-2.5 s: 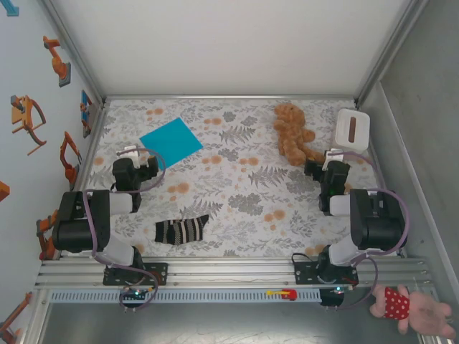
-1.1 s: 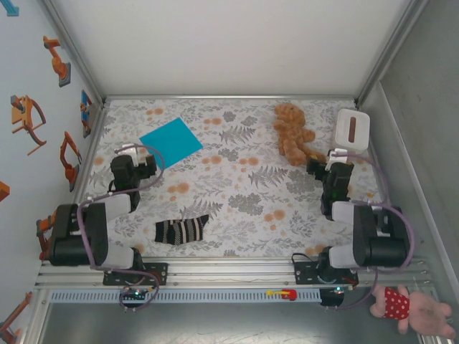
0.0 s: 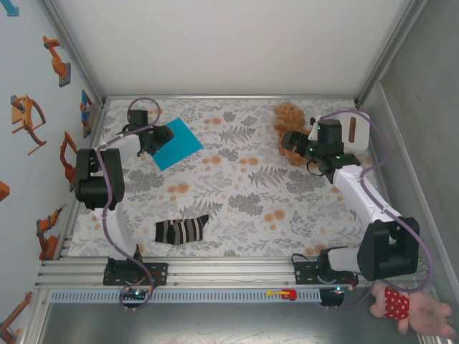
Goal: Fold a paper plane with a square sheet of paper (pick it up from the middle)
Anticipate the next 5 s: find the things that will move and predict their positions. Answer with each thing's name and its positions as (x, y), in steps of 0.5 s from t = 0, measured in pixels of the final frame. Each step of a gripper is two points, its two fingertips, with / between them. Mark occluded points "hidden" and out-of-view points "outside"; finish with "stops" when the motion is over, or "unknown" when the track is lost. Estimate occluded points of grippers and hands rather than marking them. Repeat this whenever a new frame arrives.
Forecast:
blue sheet of paper: (171, 144) (173, 145) (207, 166) (228, 183) (232, 188) (232, 188) (232, 186) (232, 188) (229, 190) (229, 190) (228, 187)
robot's left gripper: (161, 145)/(172, 137) (167, 150)/(177, 142) (199, 171)/(208, 167) (221, 190)/(227, 189) (215, 179)/(223, 177) (218, 184)/(229, 180) (218, 185)/(231, 178) (216, 185)/(230, 177) (214, 188)/(229, 180) stops
robot's right gripper: (285, 138)/(302, 145) (278, 141)/(295, 148) (269, 143)/(284, 149) (254, 161)/(264, 164) (251, 179)/(257, 181) (248, 184)/(253, 186) (246, 184)/(251, 186) (246, 184)/(251, 186) (245, 186)/(249, 188) (244, 188)/(248, 190) (241, 186)/(245, 188)

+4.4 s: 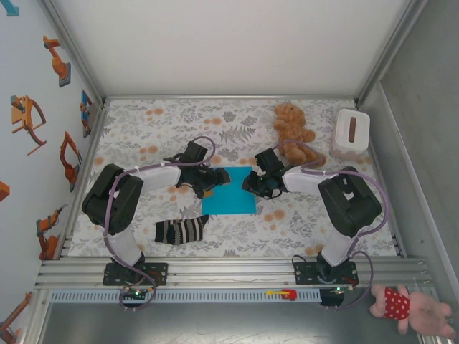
blue sheet of paper: (229, 191) (228, 187) (226, 186) (222, 187) (222, 177) (226, 163) (232, 152) (231, 153) (230, 154) (232, 159) (239, 169)
robot's left gripper: (214, 192)/(229, 184) (214, 192)/(229, 182) (214, 192)/(229, 183) (214, 192)/(225, 185) (214, 185)/(219, 183) (224, 160)/(227, 158) (224, 153)/(227, 151) (221, 157)/(224, 155) (221, 158)/(224, 156) (218, 159)/(224, 155) (188, 156)/(204, 149)
robot's right gripper: (244, 188)/(249, 190) (241, 186)/(245, 189) (236, 187)/(239, 188) (233, 187)/(235, 189) (242, 171)/(247, 174) (247, 150)/(254, 157) (242, 149)/(246, 156) (242, 150)/(244, 153) (241, 156)/(243, 158) (244, 157)/(244, 157) (257, 147)/(257, 147)

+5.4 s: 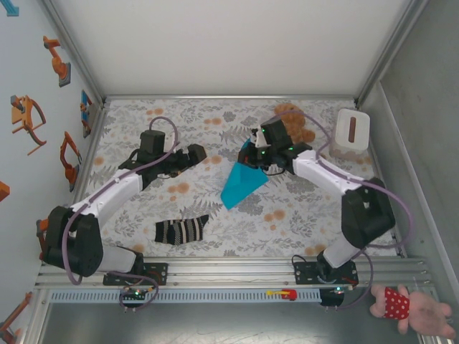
blue sheet of paper: (244, 176) (242, 183) (240, 185) (222, 186) (224, 188) stops
robot's left gripper: (189, 164)/(206, 156) (204, 183)/(219, 175) (198, 182)/(213, 173) (183, 178)/(198, 166) (197, 193)/(213, 186) (207, 189)/(220, 185) (211, 191)/(222, 188) (212, 192)/(219, 190) stops
robot's right gripper: (237, 160)/(237, 160) (233, 172)/(233, 172) (226, 173)/(226, 173) (223, 181)/(223, 181) (228, 187)/(229, 187) (231, 189)/(231, 189) (231, 188)/(231, 189) (234, 189)/(235, 190) (239, 185)/(243, 187) (247, 176)/(251, 178) (247, 177)/(251, 180)

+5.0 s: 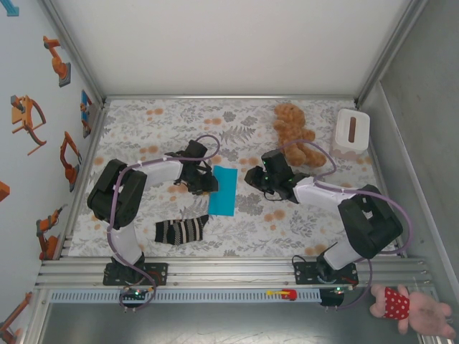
robot's left gripper: (211, 193)/(217, 192) (211, 193)/(217, 192) (211, 193)/(217, 192) (211, 192)/(217, 191) (198, 171)/(206, 168) (220, 182)/(222, 181) (225, 187)/(226, 187) (218, 190)/(219, 190) (201, 189)/(201, 188) (219, 185)/(220, 184) (208, 184)/(209, 184)
robot's right gripper: (247, 177)/(251, 180) (243, 179)/(246, 181) (231, 187)/(231, 187) stops

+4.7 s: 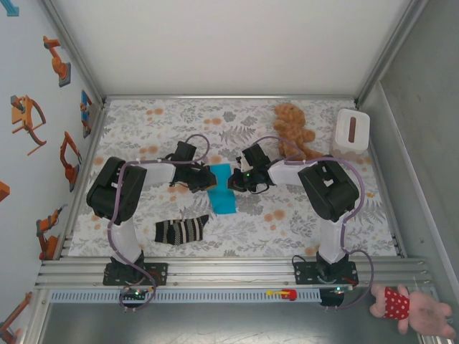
robot's left gripper: (217, 185)/(217, 185) (202, 182)/(203, 182) (217, 180)/(218, 180) (203, 175)/(204, 175) (216, 172)/(217, 172) (208, 170)/(209, 170) (204, 163)/(205, 163) (211, 169)/(212, 169) (204, 159)/(205, 158) (218, 184)/(218, 183) (214, 194)/(214, 193)

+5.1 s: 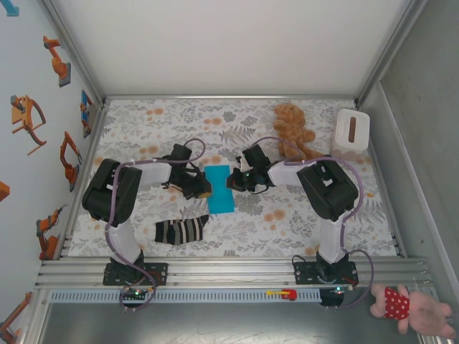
blue sheet of paper: (219, 189) (219, 189) (218, 188) (218, 188) (218, 187) (218, 187) (218, 187) (218, 187) (218, 187) (223, 182) (227, 178)
robot's left gripper: (211, 194)/(211, 194) (210, 187)/(211, 187) (218, 191)/(219, 191) (204, 201)/(205, 200) (218, 191)/(219, 191) (214, 202)/(214, 202) (211, 200)/(212, 200) (212, 206)/(213, 206) (209, 211)/(209, 211) (204, 205)/(206, 205) (209, 182)/(217, 179)
robot's right gripper: (229, 189)/(229, 189) (228, 189)/(228, 189) (227, 187)/(227, 187) (227, 187)/(227, 187) (227, 187)/(227, 187) (228, 187)/(228, 187) (228, 186)/(228, 186) (228, 186)/(228, 186) (228, 186)/(228, 186) (228, 186)/(228, 186) (239, 173)/(240, 173)

